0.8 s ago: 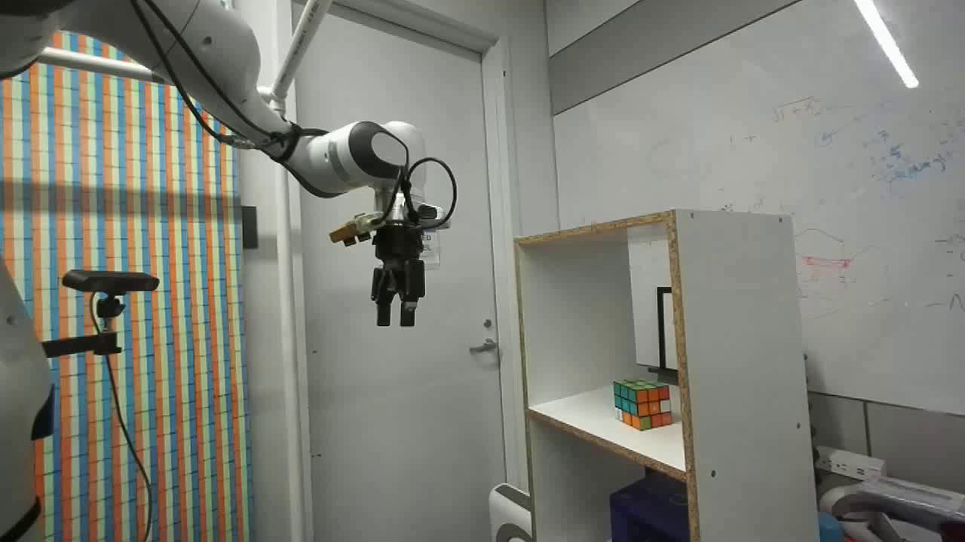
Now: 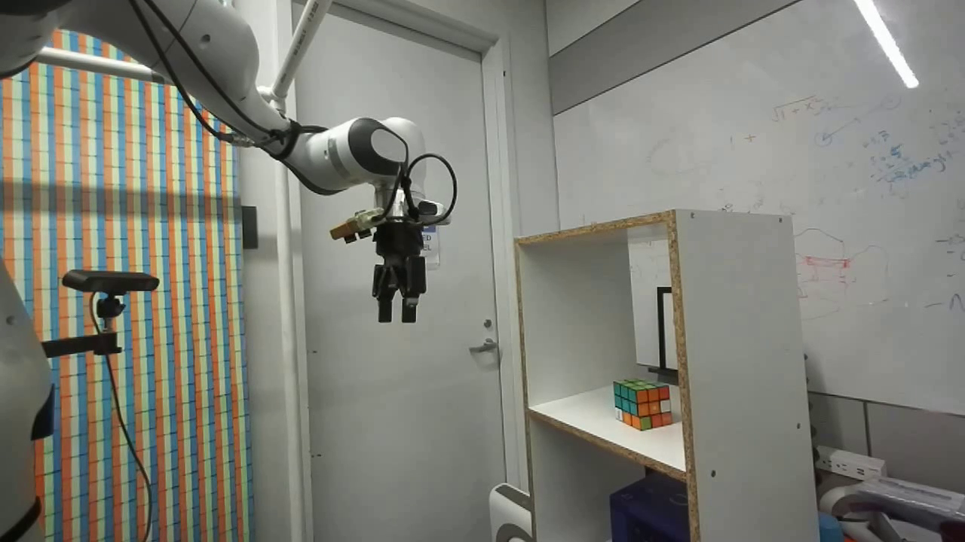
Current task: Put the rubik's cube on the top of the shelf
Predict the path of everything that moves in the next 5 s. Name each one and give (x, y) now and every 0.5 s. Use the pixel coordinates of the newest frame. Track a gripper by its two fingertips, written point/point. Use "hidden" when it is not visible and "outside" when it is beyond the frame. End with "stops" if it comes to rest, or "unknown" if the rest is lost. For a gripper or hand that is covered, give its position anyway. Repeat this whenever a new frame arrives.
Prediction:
rubik's cube: (642, 403) (642, 403) (642, 403) (642, 403) (642, 403) (642, 403) (642, 403) (642, 403) (642, 402) (597, 393) (552, 384)
gripper: (411, 321)/(388, 321) (429, 341)/(408, 341) (484, 348)/(464, 344) (551, 363)/(526, 355) (592, 373)/(566, 364) (623, 397)/(598, 383) (637, 410)/(612, 393) (640, 415)/(616, 398) (648, 405)/(626, 390) (635, 402)/(618, 389) (553, 387)/(541, 375)

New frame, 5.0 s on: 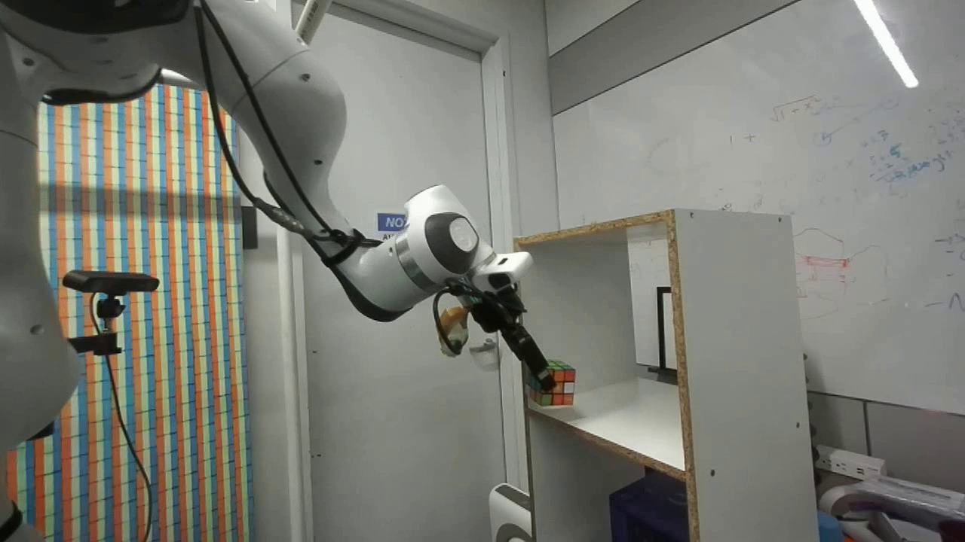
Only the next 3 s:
rubik's cube: (552, 384) (544, 287) (536, 189) (557, 171) (597, 205) (608, 214) (608, 214)
gripper: (553, 387)/(541, 375) (509, 301)/(502, 294) (504, 182)/(501, 182) (576, 164)/(569, 166) (615, 199)/(605, 199) (567, 176)/(557, 175) (463, 180)/(458, 186)

